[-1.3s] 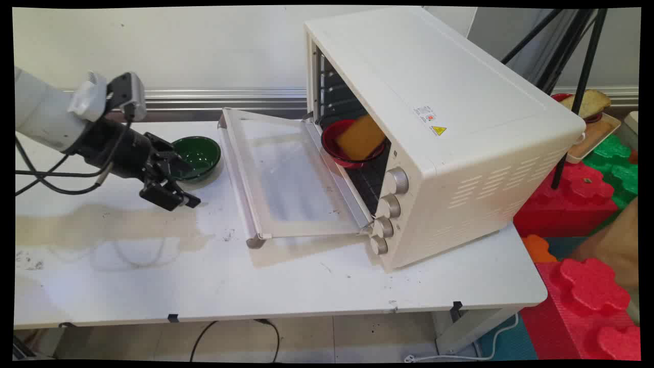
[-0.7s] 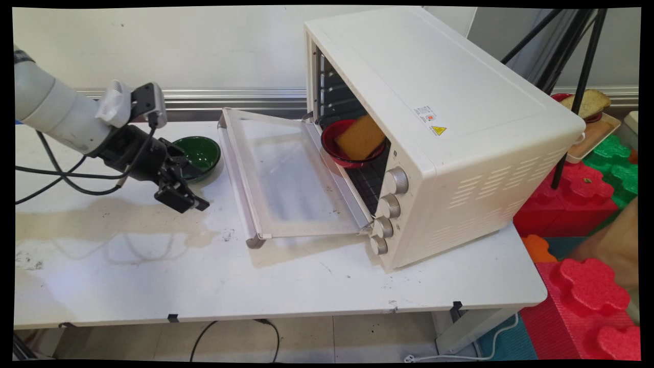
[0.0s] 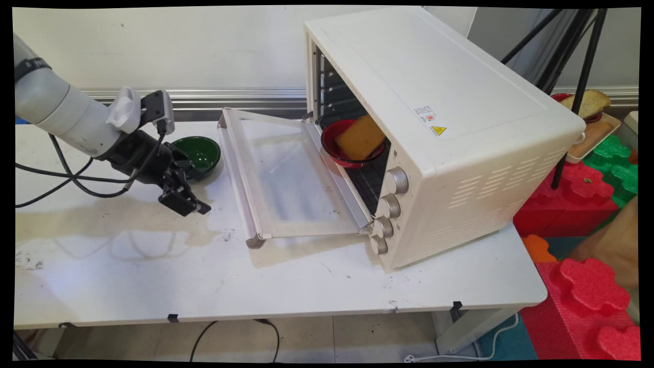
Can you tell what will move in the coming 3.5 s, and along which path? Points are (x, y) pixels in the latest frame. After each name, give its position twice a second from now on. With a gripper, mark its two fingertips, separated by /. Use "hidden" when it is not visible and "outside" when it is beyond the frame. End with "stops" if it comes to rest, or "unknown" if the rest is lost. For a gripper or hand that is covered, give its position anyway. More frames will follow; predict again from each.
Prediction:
glass oven door with handle: (287, 173) (287, 173) (287, 173) (287, 173) (287, 172) (290, 170) (294, 162) (300, 153)
black robot gripper: (208, 210)/(201, 176) (216, 210)/(209, 177) (224, 211)/(218, 178) (228, 205)/(224, 185) (232, 199)/(230, 192) (237, 193)/(235, 188) (243, 175)/(241, 170) (251, 156)/(249, 151)

